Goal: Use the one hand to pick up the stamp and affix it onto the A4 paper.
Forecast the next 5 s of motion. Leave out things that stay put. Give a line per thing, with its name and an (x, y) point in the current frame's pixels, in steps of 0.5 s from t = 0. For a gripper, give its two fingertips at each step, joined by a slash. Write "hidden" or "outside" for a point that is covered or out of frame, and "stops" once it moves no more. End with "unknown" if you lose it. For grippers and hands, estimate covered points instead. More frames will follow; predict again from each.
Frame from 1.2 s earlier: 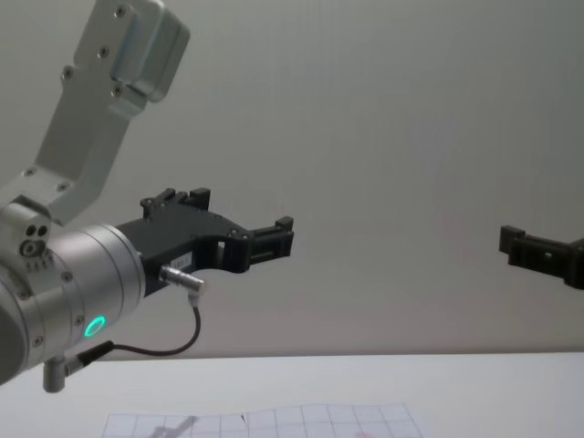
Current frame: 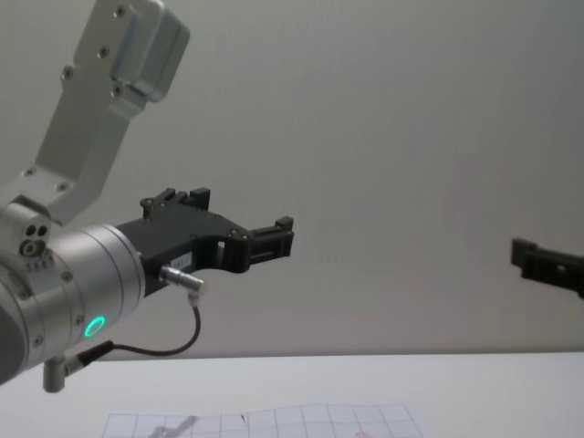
wooden block stamp: hidden hidden hidden hidden hidden hidden hidden (488, 360) (381, 378) (330, 429) (330, 435)
right gripper: (517, 252)/(582, 233) outside outside outside outside outside outside (484, 367)/(506, 358) (376, 384)/(398, 375) (327, 436)/(348, 429) (328, 436)/(348, 436)

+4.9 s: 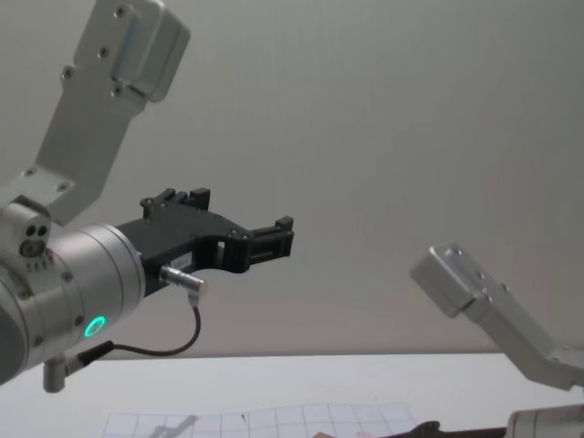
wooden block stamp: (330, 436) (329, 428) (327, 419) (386, 381) (498, 357) (579, 379) (582, 391) (577, 406) (571, 428) (563, 435) (558, 434)
right gripper: (328, 436)/(349, 436) (326, 432)/(347, 428) (324, 427)/(346, 419) (381, 389)/(403, 380) (440, 354)/(462, 345) outside outside outside outside outside outside

